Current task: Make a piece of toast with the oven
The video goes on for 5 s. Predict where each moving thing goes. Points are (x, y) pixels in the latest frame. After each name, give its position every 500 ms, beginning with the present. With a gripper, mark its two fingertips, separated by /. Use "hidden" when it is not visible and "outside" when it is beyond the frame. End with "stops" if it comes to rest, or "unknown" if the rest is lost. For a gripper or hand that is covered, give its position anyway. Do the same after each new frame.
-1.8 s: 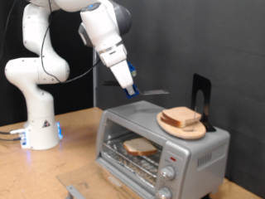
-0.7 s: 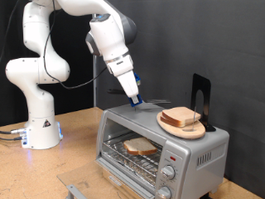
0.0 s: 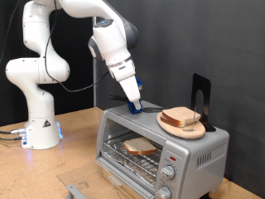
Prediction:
gripper: (138, 107)/(135, 101) (138, 101)/(136, 94) (135, 95)/(133, 88) (116, 83)/(117, 77) (102, 80)/(103, 74) (81, 87)/(85, 81) (69, 87)/(72, 79) (54, 94)/(68, 80) (53, 99)/(67, 80) (34, 122)/(54, 102) (32, 127)/(50, 105)

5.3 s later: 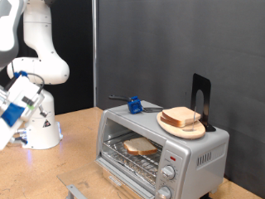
glass oven door with grey handle: (102, 187) (102, 187) (102, 187) (102, 187) (102, 186) (103, 180) (106, 173) (110, 166) (113, 163) (116, 160) (116, 159)
gripper: (27, 141)/(44, 118) (17, 173)/(37, 149) (36, 190)/(53, 166) (56, 189)/(70, 166) (68, 187)/(80, 163) (70, 169)/(80, 145) (75, 159)/(87, 135) (85, 149)/(97, 126) (88, 144)/(101, 122) (91, 140)/(104, 120) (91, 138)/(105, 118)

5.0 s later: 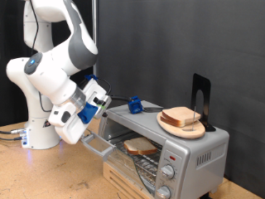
glass oven door with grey handle: (116, 159) (124, 155) (130, 151) stops
gripper: (91, 138)/(105, 118) (95, 127)/(105, 107) (93, 125)/(102, 106) (74, 120)/(87, 100) (74, 111)/(83, 89) (78, 123)/(88, 98) (86, 125)/(97, 100) (107, 140)/(118, 114) (114, 145)/(124, 118) (130, 165)/(138, 136) (135, 174)/(143, 145)

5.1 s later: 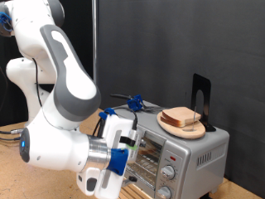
gripper: (135, 178)/(143, 148) outside/(145, 171) outside/(147, 183) outside/(159, 186) outside/(164, 179) outside/(164, 190) (163, 197)/(163, 193) (163, 197)/(163, 192) (163, 197)/(163, 192) (163, 197)/(163, 192) (163, 197)/(163, 182)

